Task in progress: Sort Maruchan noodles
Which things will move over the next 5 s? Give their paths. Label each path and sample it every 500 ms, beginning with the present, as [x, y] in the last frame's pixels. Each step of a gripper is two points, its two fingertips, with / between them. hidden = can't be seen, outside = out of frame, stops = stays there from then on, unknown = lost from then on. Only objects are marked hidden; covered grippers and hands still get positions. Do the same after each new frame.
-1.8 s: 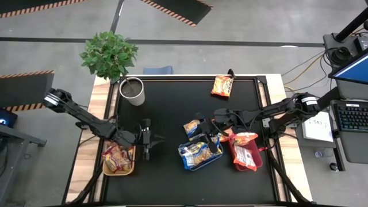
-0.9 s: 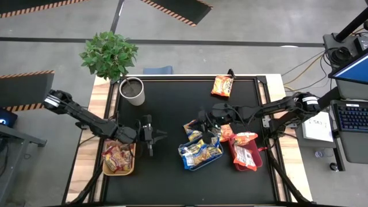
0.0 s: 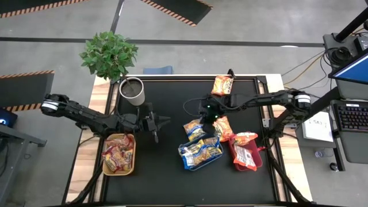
left gripper: [171, 118]/[171, 121] [170, 118]/[170, 121] [171, 119]/[171, 121] [174, 122]/[174, 124] [179, 126]/[179, 128] [182, 128]/[182, 131] [183, 128]/[183, 130] [185, 128]/[185, 130] stops
right gripper: [202, 127]/[205, 128] [193, 125]/[198, 127] [191, 121]/[197, 124] [197, 118]/[205, 123] [198, 120]/[208, 127] [196, 119]/[208, 127] [195, 118]/[207, 127] [193, 120]/[205, 128] [192, 121]/[203, 128] [193, 122]/[202, 128] [194, 122]/[200, 127]

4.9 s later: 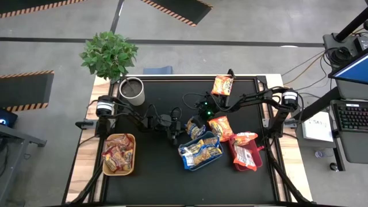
blue noodle packet: [195, 128] [193, 129] [194, 124] [196, 121] [198, 119] [199, 120] [202, 123] [207, 126] [207, 131] [202, 141] [198, 146]
left gripper: [187, 127]/[187, 129] [184, 127]/[184, 129] [178, 126]/[178, 128] [178, 124]/[178, 126] stops
right gripper: [194, 122]/[201, 127] [193, 121]/[199, 125] [194, 116]/[199, 121] [195, 113]/[199, 117] [197, 111]/[200, 113] [197, 113]/[201, 116] [200, 117]/[204, 120] [206, 119]/[210, 123] [205, 127]/[210, 131] [204, 137]/[210, 143] [203, 143]/[211, 152]

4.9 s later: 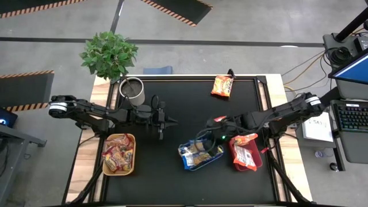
right gripper: [203, 143]/[211, 151] [203, 143]/[211, 156] [204, 142]/[214, 156] [204, 141]/[213, 155] [204, 140]/[212, 152] [203, 138]/[211, 152] [206, 138]/[213, 151] [208, 139]/[217, 152] [206, 141]/[216, 156] [202, 144]/[208, 158] [198, 150]/[204, 162]

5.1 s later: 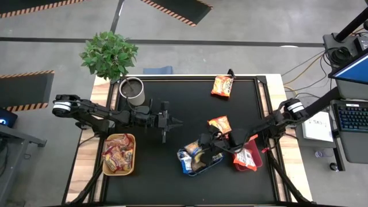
orange noodle packet: [222, 86] [222, 86] [222, 86] [222, 86] [222, 86] [222, 86] [222, 86] [221, 86] [218, 88] [215, 89] [212, 90]
left gripper: [183, 122]/[183, 125] [184, 122]/[183, 125] [184, 122]/[183, 125] [184, 120]/[183, 123] [183, 113]/[183, 116] [183, 108]/[183, 111] stops
right gripper: [198, 151]/[203, 163] [201, 148]/[206, 160] [204, 144]/[210, 157] [207, 137]/[214, 148] [211, 110]/[220, 118] [217, 88]/[224, 95] [223, 79]/[226, 88] [224, 81]/[226, 89] [220, 82]/[222, 89] [216, 83]/[219, 90] [213, 85]/[216, 89]

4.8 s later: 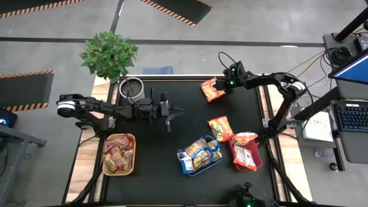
orange noodle packet: [213, 90] [211, 91] [211, 90] [207, 89] [204, 92] [209, 105] [229, 131] [244, 141] [246, 143] [248, 145] [250, 146]
right gripper: [214, 85]/[217, 90] [212, 86]/[214, 89] [212, 85]/[214, 87] [208, 84]/[211, 86] [206, 86]/[209, 89] [212, 98]/[214, 101] [231, 124]/[234, 126] [243, 137]/[247, 140] [242, 144]/[247, 147] [241, 148]/[247, 152] [240, 149]/[249, 153]

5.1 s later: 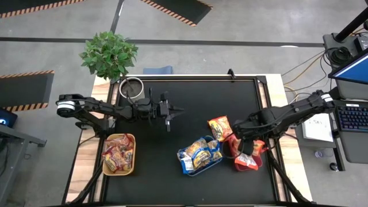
orange noodle packet: [221, 128] [221, 128] [221, 128] [221, 128] [220, 128] [220, 128] [220, 128] [219, 128] [199, 120] stops
left gripper: [185, 109]/[185, 112] [185, 110]/[185, 113] [185, 110]/[185, 113] [185, 111]/[185, 113] [185, 111]/[185, 114] [185, 111]/[185, 114] [185, 111]/[185, 114] [186, 111]/[186, 114] [186, 112]/[186, 114] [187, 114]/[187, 117] [194, 118]/[194, 122]
right gripper: [240, 149]/[249, 154] [239, 151]/[250, 155] [236, 158]/[246, 162] [232, 147]/[240, 155] [227, 136]/[235, 147] [226, 130]/[233, 143] [225, 126]/[233, 140] [222, 125]/[230, 137] [204, 113]/[210, 128] [205, 108]/[210, 119] [213, 102]/[214, 116]

